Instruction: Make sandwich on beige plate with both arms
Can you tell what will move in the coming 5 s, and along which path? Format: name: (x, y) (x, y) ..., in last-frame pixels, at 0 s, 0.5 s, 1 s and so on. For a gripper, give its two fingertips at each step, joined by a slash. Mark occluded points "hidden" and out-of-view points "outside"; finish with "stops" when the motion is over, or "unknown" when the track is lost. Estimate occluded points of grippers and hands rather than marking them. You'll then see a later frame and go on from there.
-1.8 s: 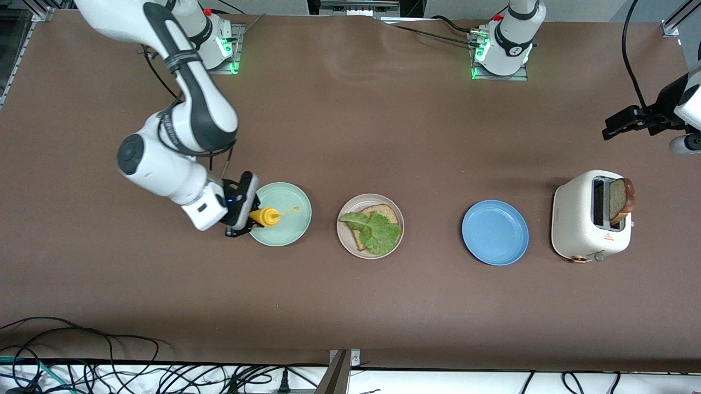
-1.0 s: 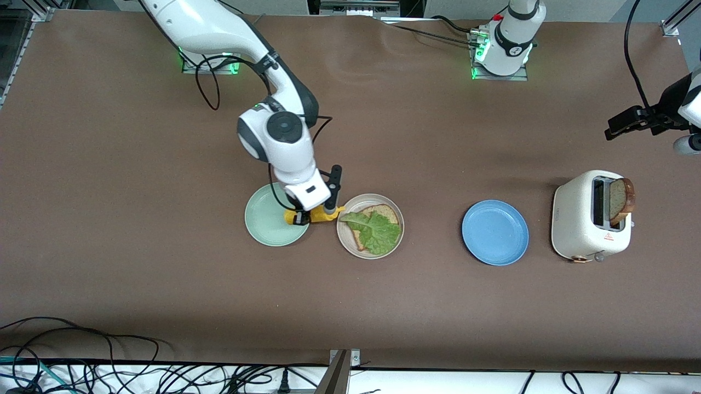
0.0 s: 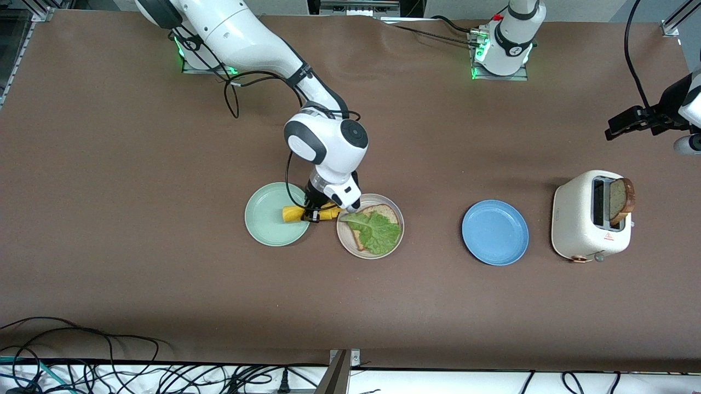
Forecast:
yellow mustard bottle: (308, 213) (310, 215) (298, 216) (277, 217) (228, 220) (180, 203) (174, 183) (175, 173) (180, 168) stops
slice of toast: (617, 201) (617, 201) (617, 201) (617, 201) (617, 201) (617, 201) (617, 201) (617, 201) (617, 201) (620, 201) (634, 198)
robot's left gripper: (608, 135)/(651, 131) (608, 135)/(651, 131) (609, 136)/(651, 131) (610, 138)/(652, 133) (622, 155)/(664, 148) (627, 186)/(665, 181) (612, 203)/(648, 200) (612, 202)/(644, 199) (609, 197)/(635, 194) (620, 195)/(625, 195) (631, 193)/(636, 193)
robot's right gripper: (303, 219)/(303, 215) (305, 219)/(306, 215) (296, 227)/(296, 222) (270, 222)/(272, 217) (220, 218)/(223, 214) (187, 207)/(189, 202) (183, 193)/(184, 188) (181, 177)/(182, 172) (190, 173)/(191, 168) (190, 173)/(192, 167) (186, 179)/(192, 160)

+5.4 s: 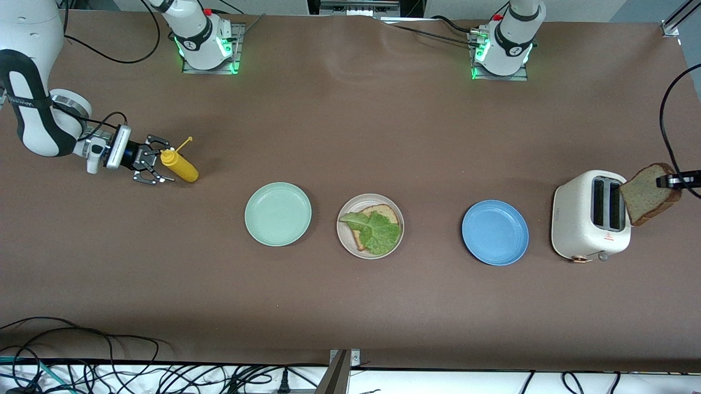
slice of toast: (650, 194) (664, 183) (605, 176) (492, 194) (395, 202) (362, 213) (363, 222) (367, 223) stops
robot's left gripper: (657, 183)/(661, 182) (675, 167)/(679, 167) (611, 159)/(615, 159) (491, 180)/(494, 179) (395, 190)/(398, 189) (364, 204)/(366, 203) (370, 213)/(373, 212) (375, 222)/(389, 216) (394, 235)/(412, 224) (451, 239)/(476, 233) (512, 227)/(545, 227)
robot's right gripper: (176, 179)/(183, 157) (147, 180)/(153, 153) (105, 192)/(116, 163) (82, 193)/(103, 165) (60, 176)/(97, 162) (54, 158)/(97, 160) (61, 156)/(102, 161) stops

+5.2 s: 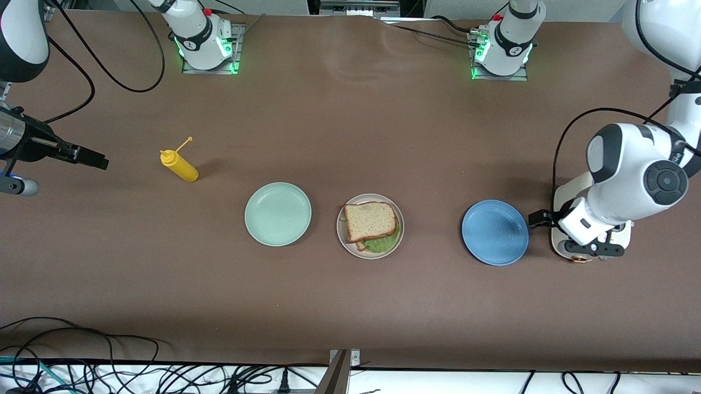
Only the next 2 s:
robot's left gripper: (532, 225)/(565, 229) (545, 209)/(582, 214) (577, 130)/(622, 133) (598, 95)/(644, 97) (599, 89)/(647, 91)

